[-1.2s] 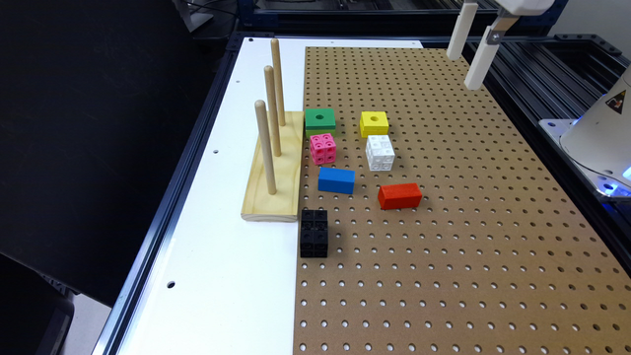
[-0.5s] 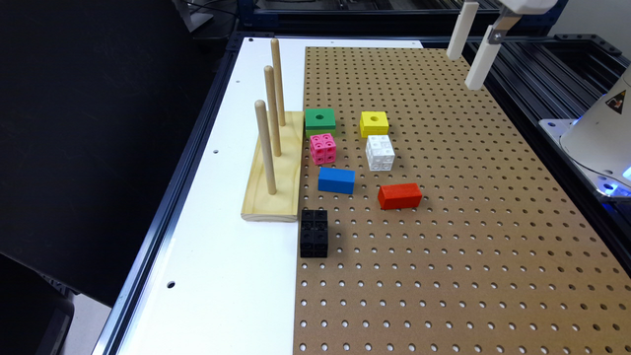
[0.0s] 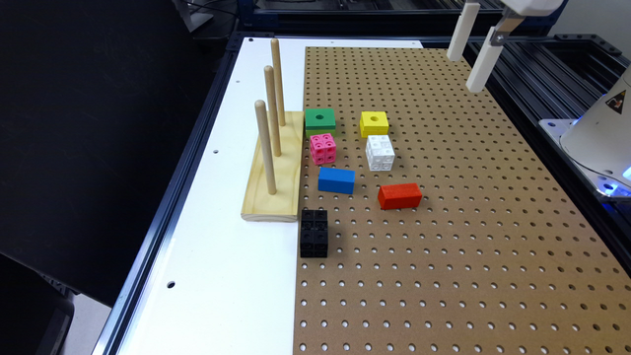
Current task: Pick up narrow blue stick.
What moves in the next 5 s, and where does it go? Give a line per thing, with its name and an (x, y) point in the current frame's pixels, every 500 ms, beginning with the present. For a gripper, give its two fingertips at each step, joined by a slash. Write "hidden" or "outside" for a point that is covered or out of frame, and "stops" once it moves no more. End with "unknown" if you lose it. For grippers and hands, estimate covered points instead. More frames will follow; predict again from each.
white robot gripper: (474, 90)/(454, 58) (464, 89)/(444, 58) (446, 99)/(428, 66) (434, 113)/(417, 76) (414, 113)/(400, 77) (394, 114)/(384, 78) (382, 122)/(375, 86) (377, 135)/(370, 98) (372, 148)/(365, 110) (366, 159)/(360, 121) (361, 171)/(355, 132)

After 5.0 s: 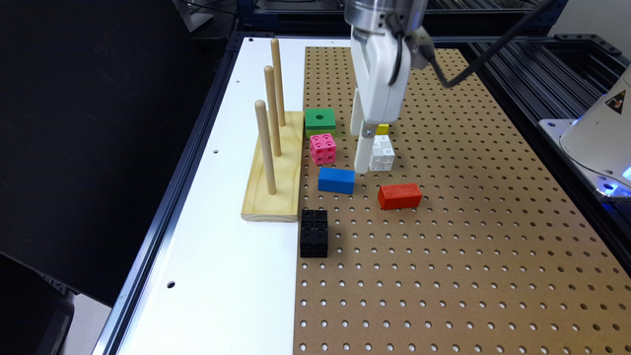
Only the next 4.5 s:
blue rectangular block: (336, 180) (336, 180) (336, 180) (336, 180) (337, 181) (337, 181) (338, 175) (339, 156) (342, 134) (344, 121)
white robot gripper: (361, 171)/(355, 132) (351, 175)/(347, 137) (349, 182)/(345, 144) (345, 194)/(342, 156) (341, 196)/(340, 171) (340, 194)/(339, 177) (341, 188)/(340, 171) (343, 170)/(342, 153) (346, 149)/(345, 131) (348, 136)/(347, 118)

